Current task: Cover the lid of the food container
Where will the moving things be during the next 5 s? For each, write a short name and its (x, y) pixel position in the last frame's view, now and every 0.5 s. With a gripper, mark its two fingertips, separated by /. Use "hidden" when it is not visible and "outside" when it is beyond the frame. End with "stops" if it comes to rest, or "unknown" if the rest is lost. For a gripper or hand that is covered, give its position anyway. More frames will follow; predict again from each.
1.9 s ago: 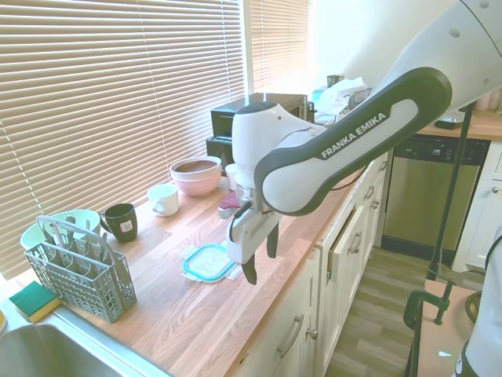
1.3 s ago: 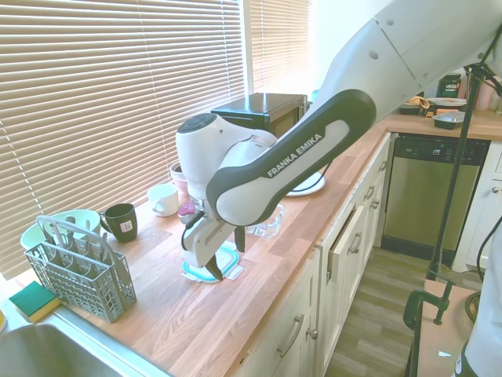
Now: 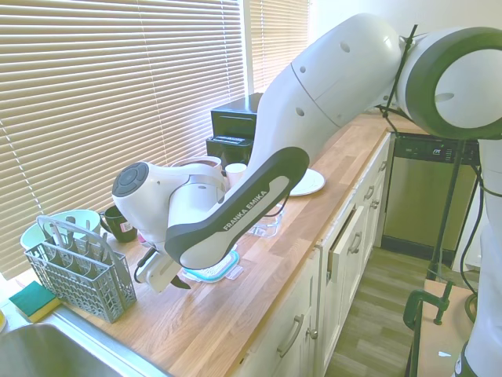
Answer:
clear lid with blue rim: (210, 262) (213, 261) (218, 258) (220, 256) (222, 254) (223, 252) (224, 250) (217, 249) (206, 249) (203, 249) (210, 238)
gripper: (209, 257)/(188, 284) (214, 251)/(194, 277) (215, 247)/(197, 274) (216, 245)/(200, 273) (218, 245)/(202, 272) (217, 252)/(209, 267) (215, 256)/(213, 262) (199, 257)/(199, 257) (193, 240)/(193, 240) (195, 229)/(195, 229) (205, 216)/(205, 216)

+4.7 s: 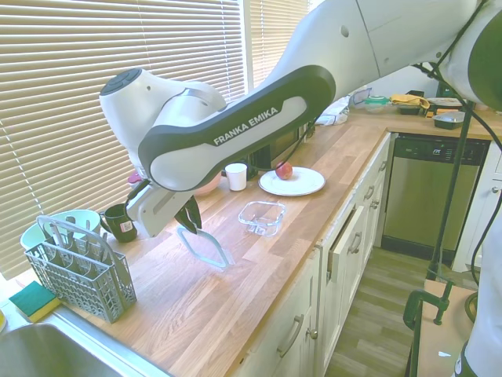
clear lid with blue rim: (204, 247) (215, 231) (227, 219) (231, 217) (239, 212) (250, 204) (258, 200) (254, 200) (251, 200) (251, 196) (256, 195)
gripper: (197, 226)/(197, 226) (213, 207)/(213, 207) (225, 196)/(225, 196) (228, 195)/(228, 195) (240, 189)/(240, 189) (253, 179)/(253, 179) (259, 178)/(259, 178) (254, 179)/(254, 179) (251, 180)/(251, 180) (252, 174)/(252, 174) (260, 172)/(260, 172)

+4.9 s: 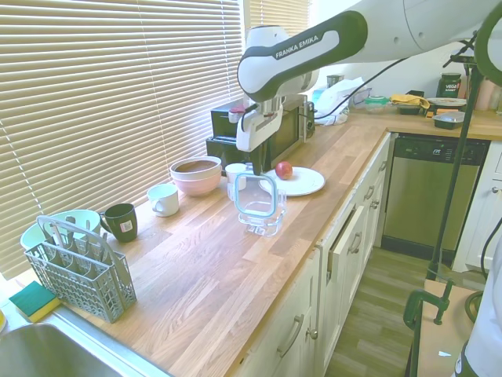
clear lid with blue rim: (256, 196) (261, 192) (262, 189) (248, 189) (240, 194) (246, 199) (254, 200) (259, 200) stops
gripper: (259, 172)/(259, 172) (265, 168)/(265, 168) (264, 169)/(264, 169) (249, 162)/(249, 162) (240, 176)/(240, 176) (248, 177)/(248, 177) (256, 180)/(256, 180) (263, 177)/(263, 177) (265, 180)/(265, 180) (266, 180)/(266, 180) (269, 183)/(269, 183)

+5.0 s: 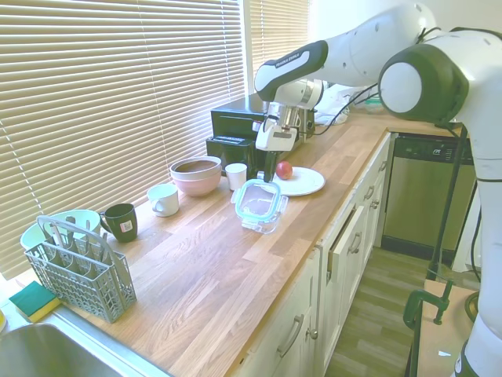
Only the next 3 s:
clear lid with blue rim: (258, 200) (254, 208) (250, 211) (247, 213) (244, 216) stops
clear glass food container: (259, 216) (256, 218) (252, 219) (250, 221) (245, 222) stops
gripper: (269, 183)/(269, 183) (266, 192)/(266, 192) (263, 198)/(263, 198) (261, 201)/(261, 201) (260, 203)/(260, 203) (263, 202)/(258, 203) (263, 182)/(252, 188)

